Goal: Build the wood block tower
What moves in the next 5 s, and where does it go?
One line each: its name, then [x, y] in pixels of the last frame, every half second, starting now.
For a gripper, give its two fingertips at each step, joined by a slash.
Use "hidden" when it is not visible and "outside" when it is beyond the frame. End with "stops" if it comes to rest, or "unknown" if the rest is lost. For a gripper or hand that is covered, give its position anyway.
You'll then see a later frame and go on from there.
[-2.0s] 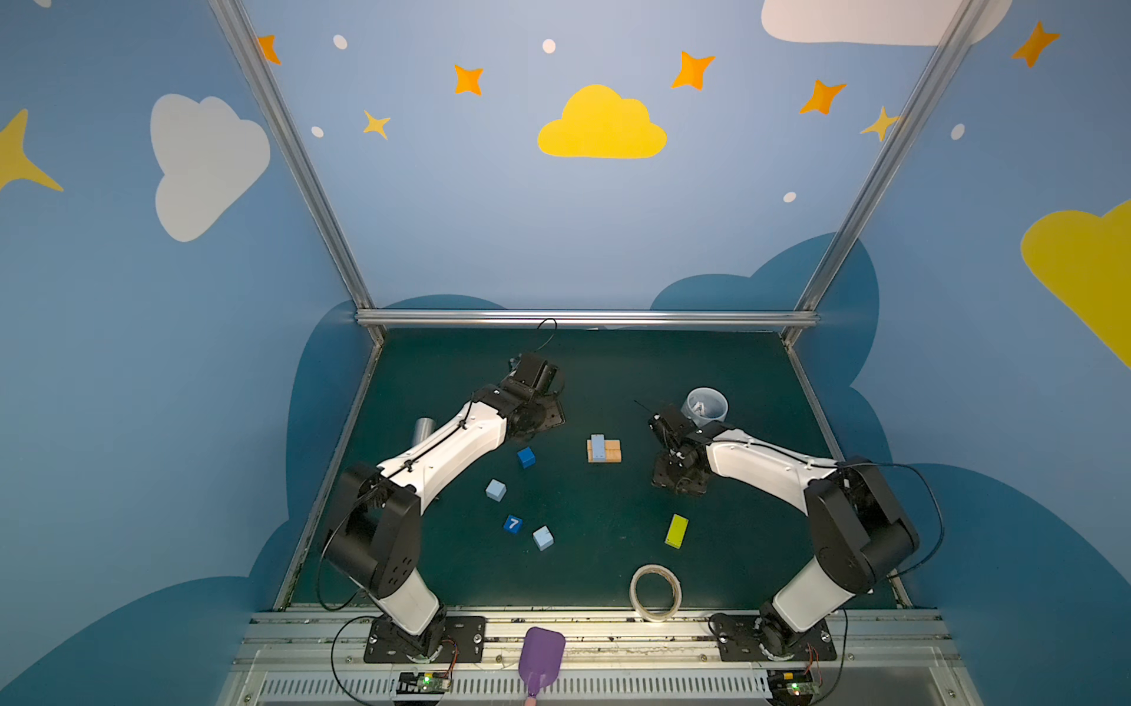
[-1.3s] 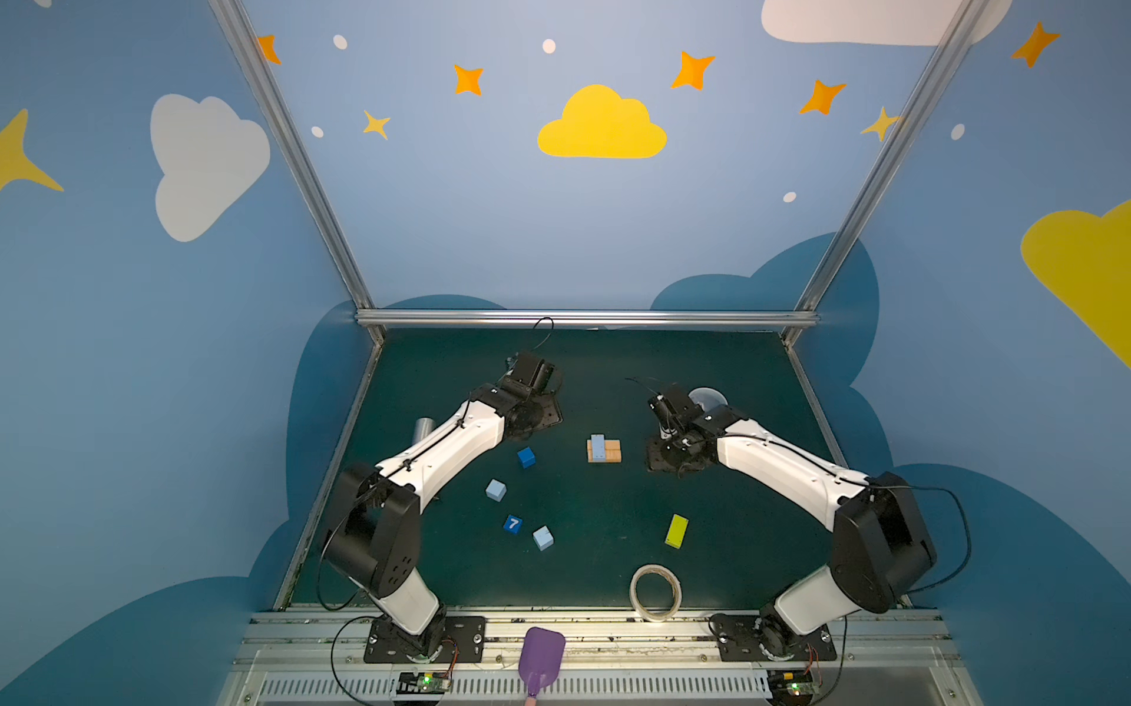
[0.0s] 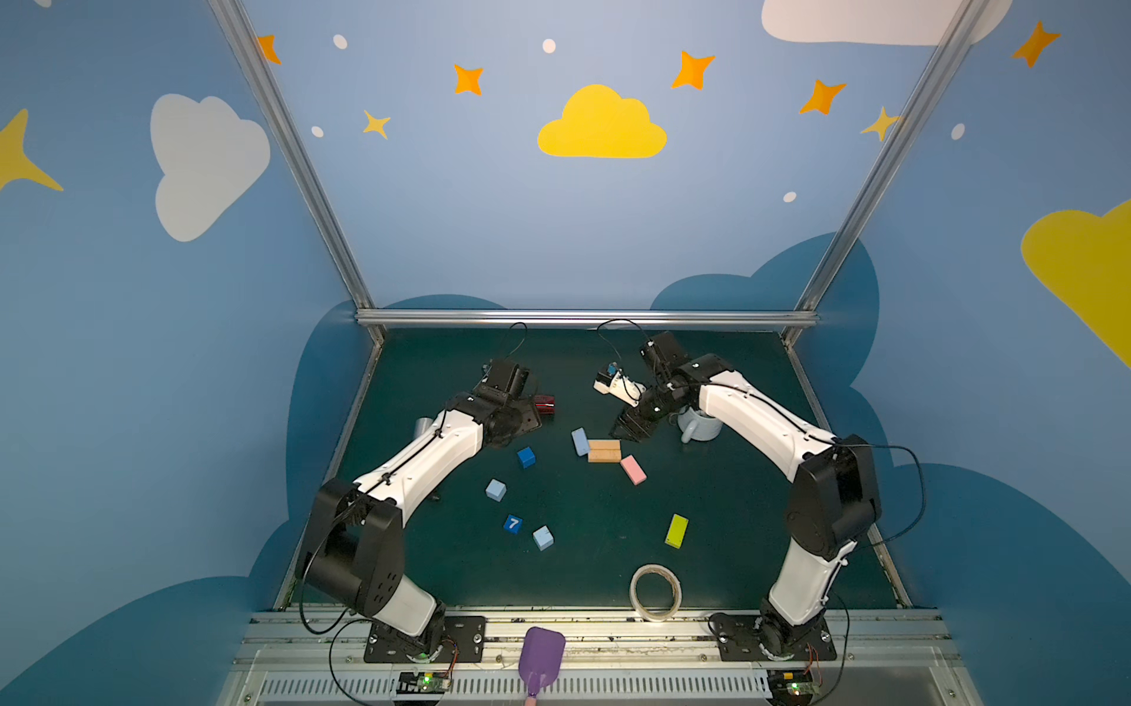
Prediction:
right gripper: [615, 429]/[636, 439] [629, 439]/[648, 450] [637, 451]/[656, 461] [628, 469]/[649, 469] [629, 475]/[647, 469] [629, 475]/[644, 468] [632, 468]/[647, 463] [626, 460]/[642, 457] [612, 454]/[628, 452] stops

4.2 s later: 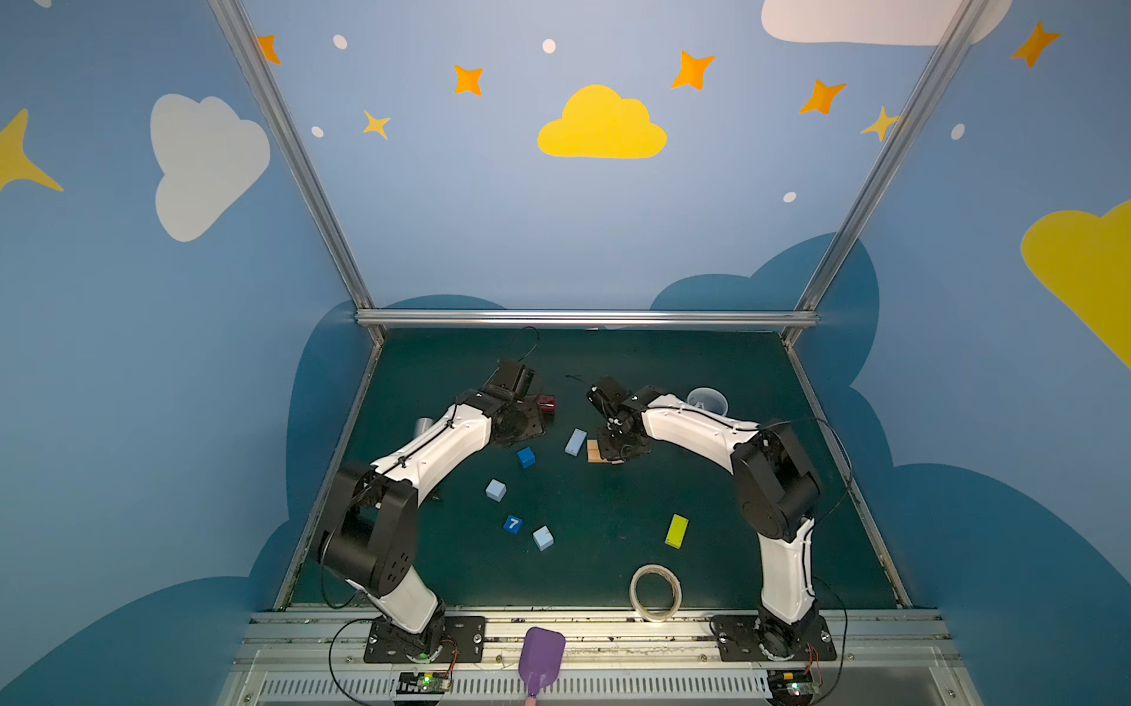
left gripper: [511, 443]/[537, 434] [511, 443]/[537, 434] [511, 443]/[537, 434] [511, 443]/[537, 434] [533, 443]/[560, 439] [552, 443]/[579, 443] [557, 444]/[583, 446] [562, 445]/[587, 448] stops
right gripper: [606, 452]/[622, 450] [606, 451]/[622, 450] [605, 451]/[622, 450] [604, 450]/[622, 450] [614, 438]/[623, 447] [625, 430]/[627, 446] [642, 433]/[645, 450] [659, 436]/[663, 454] stops

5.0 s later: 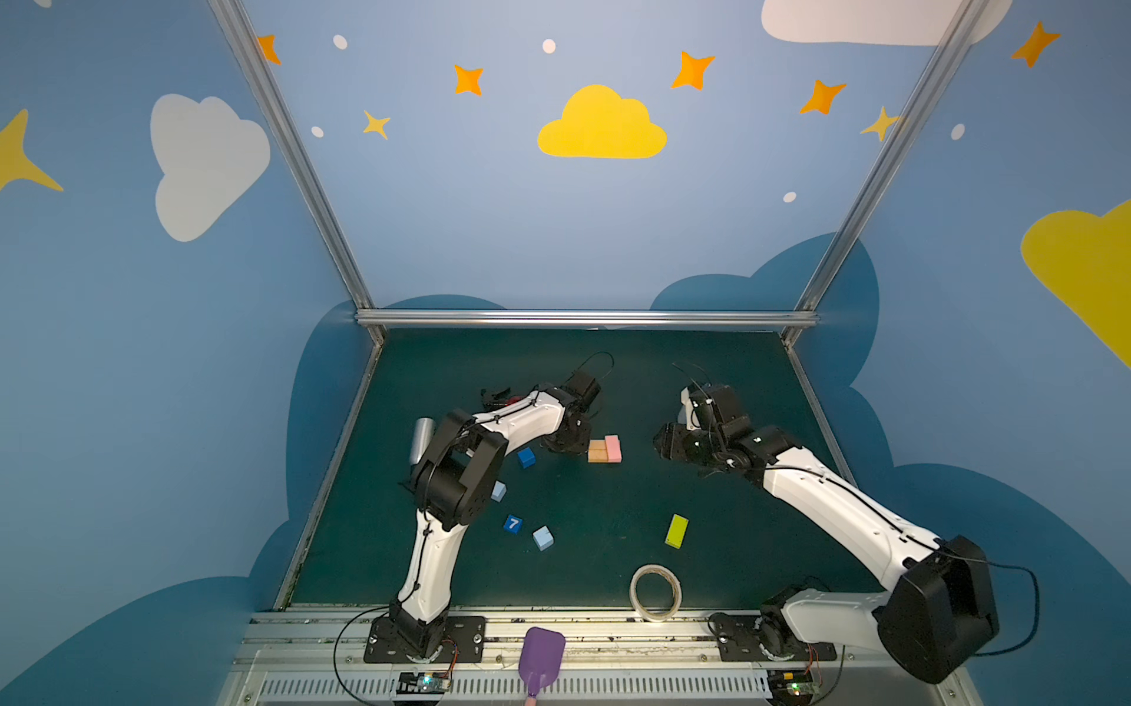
left gripper: [569, 441]/[583, 445] [569, 438]/[583, 442] [578, 445]/[593, 447] [584, 448]/[600, 449] [589, 450]/[605, 450] [589, 450]/[608, 450] [588, 450]/[610, 450] [588, 447]/[610, 448] [587, 445]/[611, 446] [585, 442]/[608, 443] [579, 439]/[598, 439]
right gripper: [657, 438]/[661, 455] [656, 438]/[661, 455] [654, 441]/[660, 458] [657, 443]/[663, 461] [662, 446]/[667, 464] [663, 447]/[668, 464] [663, 447]/[668, 464] [660, 447]/[666, 464] [657, 447]/[664, 464] [649, 444]/[655, 460] [631, 437]/[635, 448]

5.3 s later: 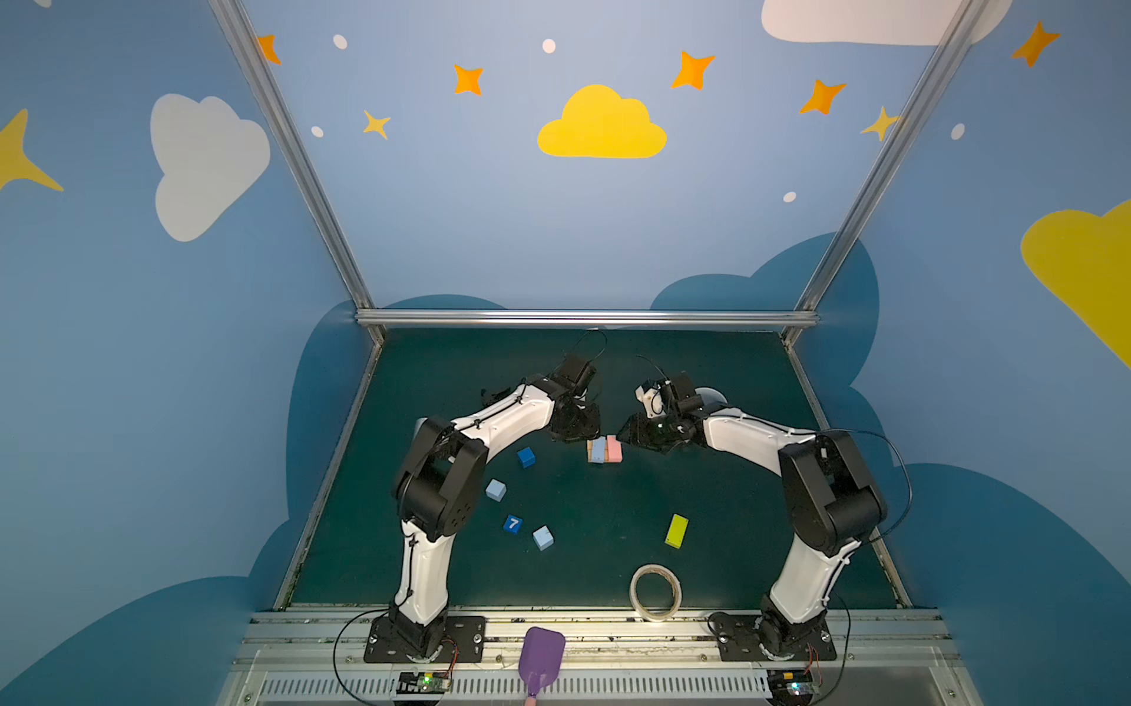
left gripper: [576, 438]/[592, 436] [581, 443]/[594, 439] [585, 447]/[596, 441] [586, 447]/[596, 443] [587, 447]/[596, 443] [588, 447]/[597, 443] [590, 447]/[599, 443] [589, 444]/[599, 440] [581, 436]/[596, 432] [563, 441]/[583, 436] [519, 468]/[543, 462]

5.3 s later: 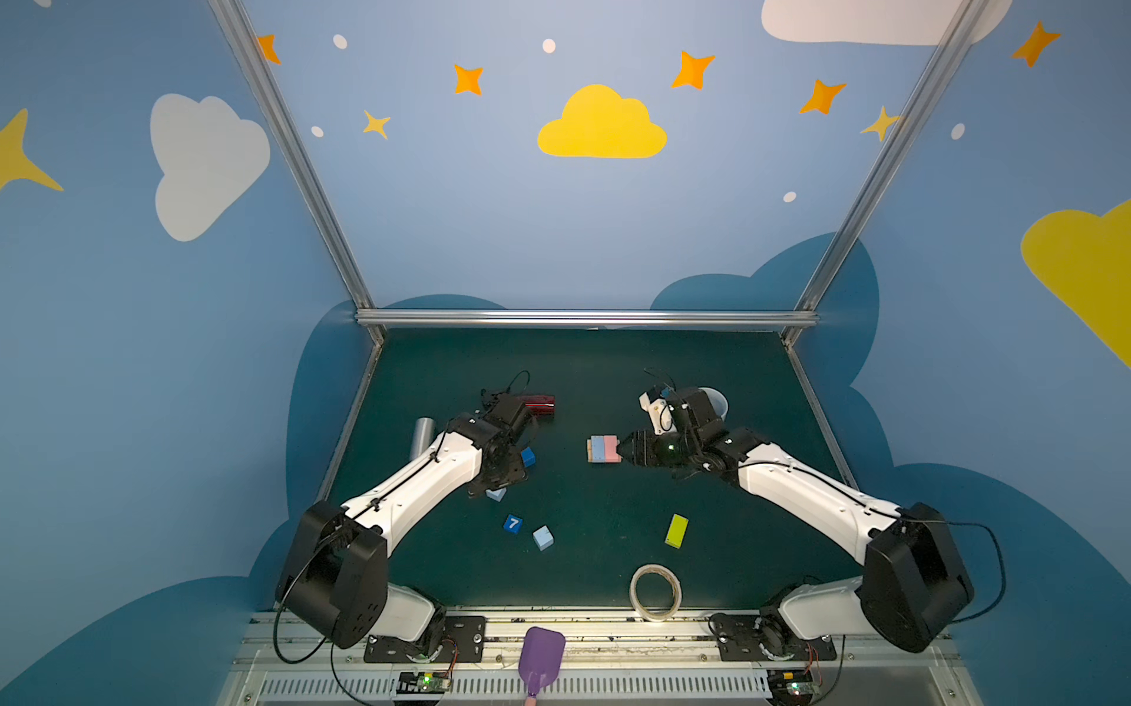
left gripper: [489, 487]/[516, 480] [481, 500]/[509, 487] [483, 501]/[507, 487] [486, 497]/[505, 485] [487, 496]/[504, 485] [488, 494]/[504, 485] [531, 472]/[548, 466] [575, 451]/[592, 447] [601, 438]/[619, 436] stops
right gripper: [619, 447]/[624, 457] [624, 451]/[628, 461] [626, 454]/[631, 464] [625, 454]/[631, 464] [625, 454]/[630, 464] [624, 454]/[629, 464] [637, 454]/[643, 466] [650, 454]/[656, 467] [660, 454]/[667, 468] [666, 456]/[673, 470] [672, 457]/[679, 471]

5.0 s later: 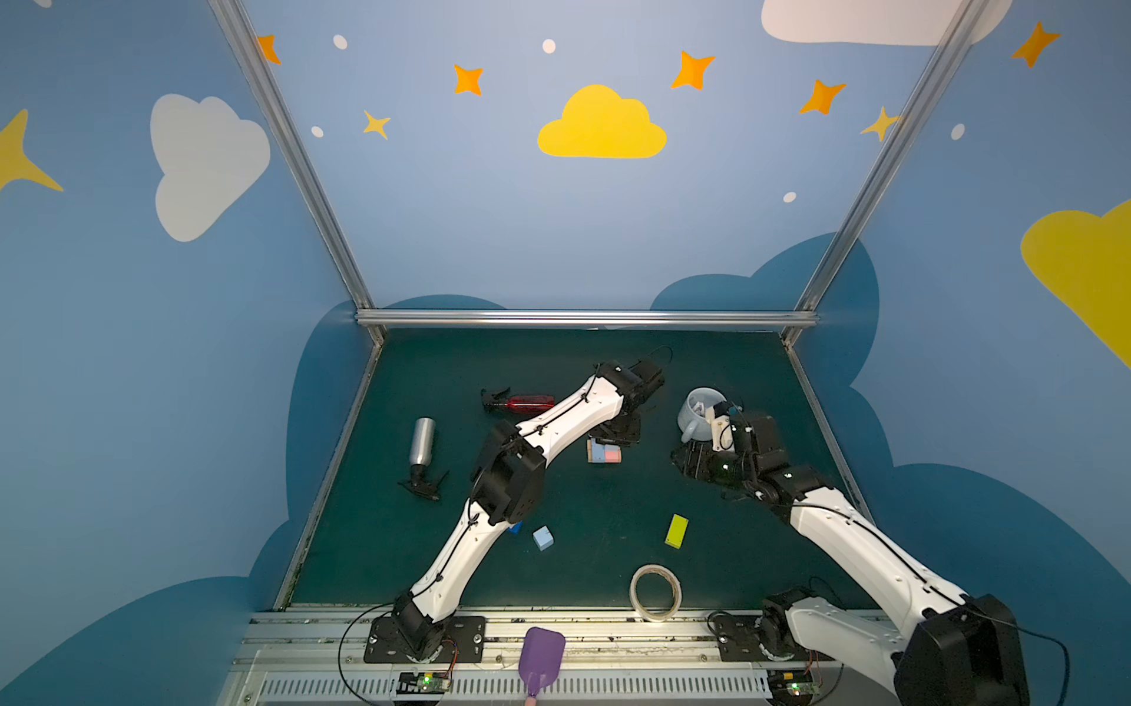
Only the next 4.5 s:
left gripper: [604, 438]/[620, 438] [604, 438]/[620, 438] [604, 439]/[620, 439] [604, 439]/[620, 439] [601, 439]/[624, 439] [593, 425]/[617, 425] [586, 410]/[611, 410] [561, 419]/[586, 418] [523, 445]/[548, 442] [514, 457]/[541, 452]

